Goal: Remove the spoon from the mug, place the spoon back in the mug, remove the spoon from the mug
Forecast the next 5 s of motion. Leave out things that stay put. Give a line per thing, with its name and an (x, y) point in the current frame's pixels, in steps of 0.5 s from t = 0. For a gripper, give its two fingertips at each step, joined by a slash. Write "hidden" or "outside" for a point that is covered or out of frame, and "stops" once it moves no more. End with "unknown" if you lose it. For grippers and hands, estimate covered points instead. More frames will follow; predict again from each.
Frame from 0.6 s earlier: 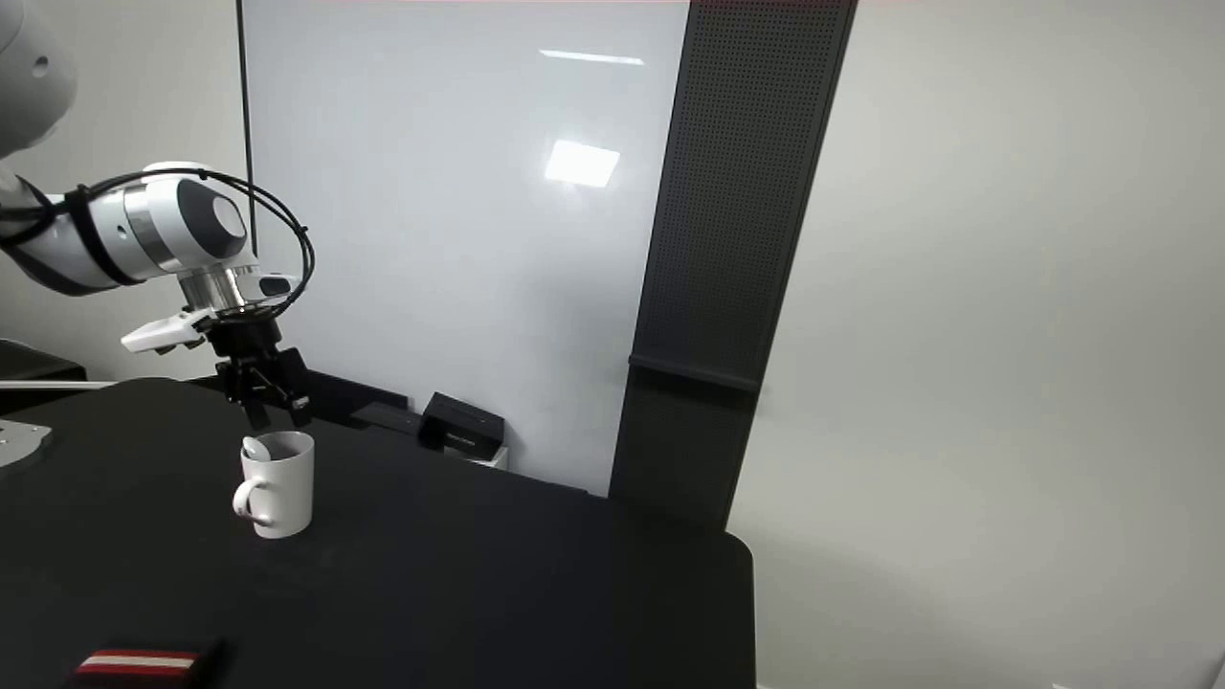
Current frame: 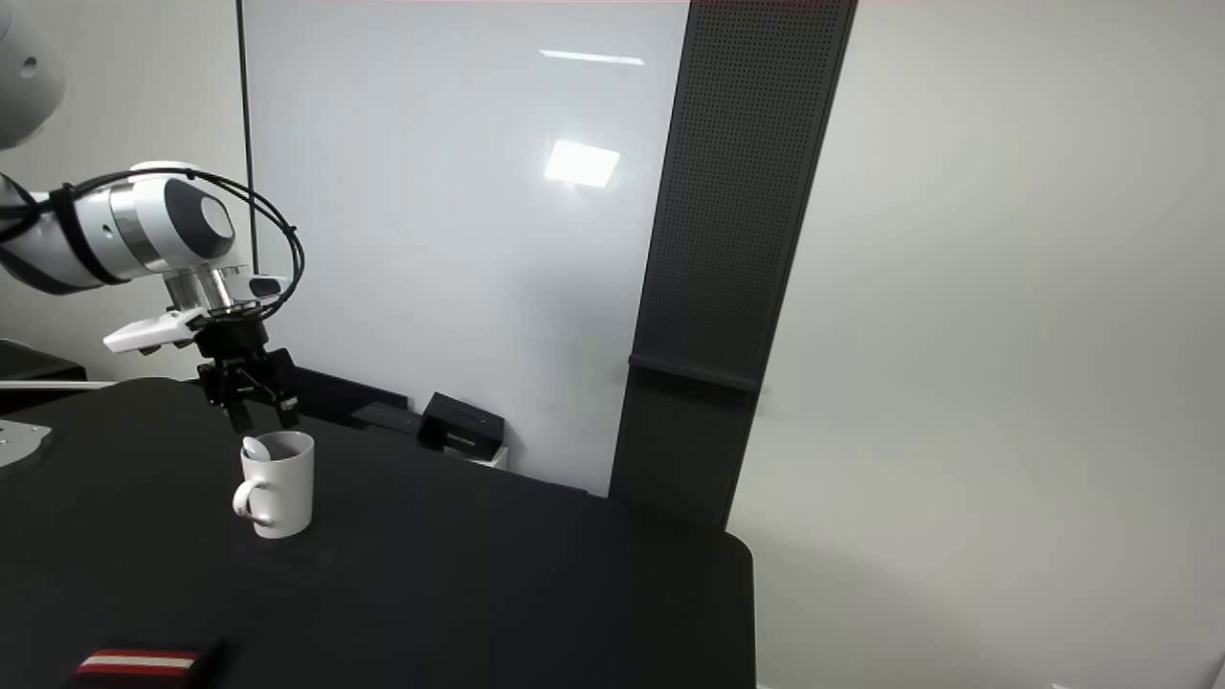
white plastic spoon: (270, 477) (270, 477) (270, 477) (272, 477) (275, 479) (276, 480) (283, 457) (302, 404) (322, 351) (366, 329) (414, 346)
gripper: (291, 425)/(248, 429) (291, 428)/(243, 435) (296, 430)/(244, 439) (295, 436)/(254, 444) (284, 444)/(270, 447) (284, 449)/(283, 449) (292, 430)/(291, 430) (305, 381)/(304, 381) (319, 322)/(318, 322) (373, 292)/(372, 292) (426, 316)/(425, 316)

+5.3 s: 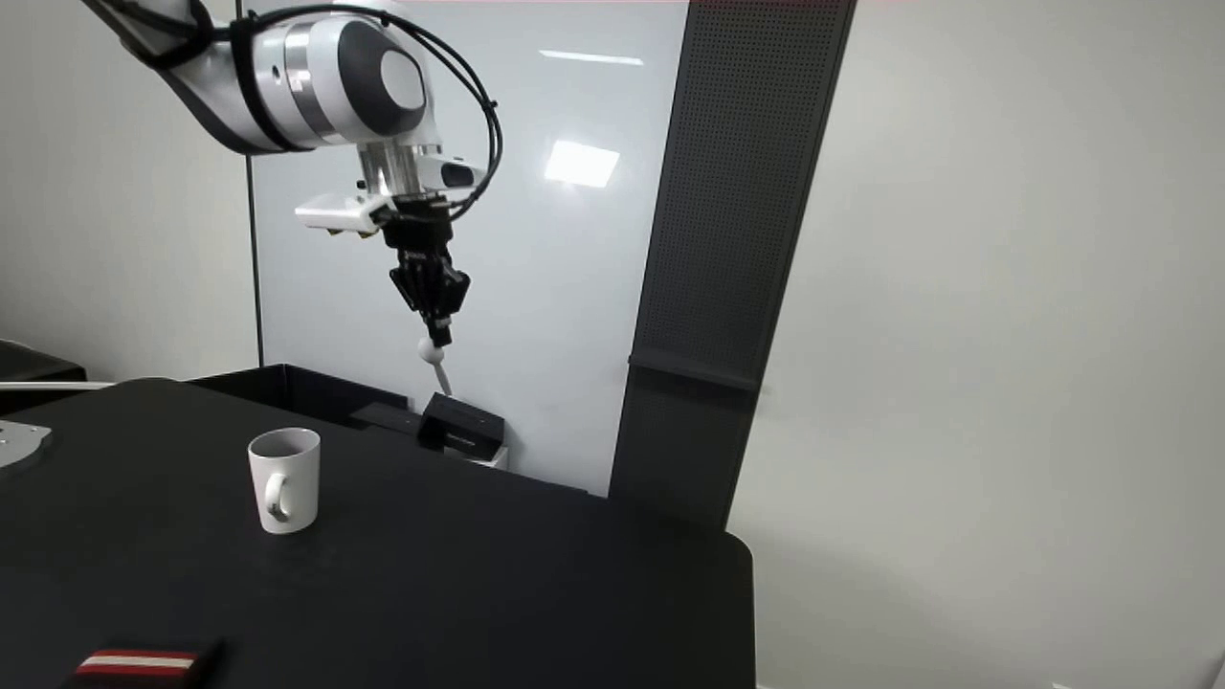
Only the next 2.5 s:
white plastic spoon: (435, 364) (451, 422) (474, 478) (487, 540) (500, 593) (500, 593)
gripper: (443, 344)/(443, 344) (458, 414)/(457, 413) (482, 472)/(482, 471) (488, 538)/(487, 537) (486, 569)/(475, 550) (431, 500)/(408, 470)

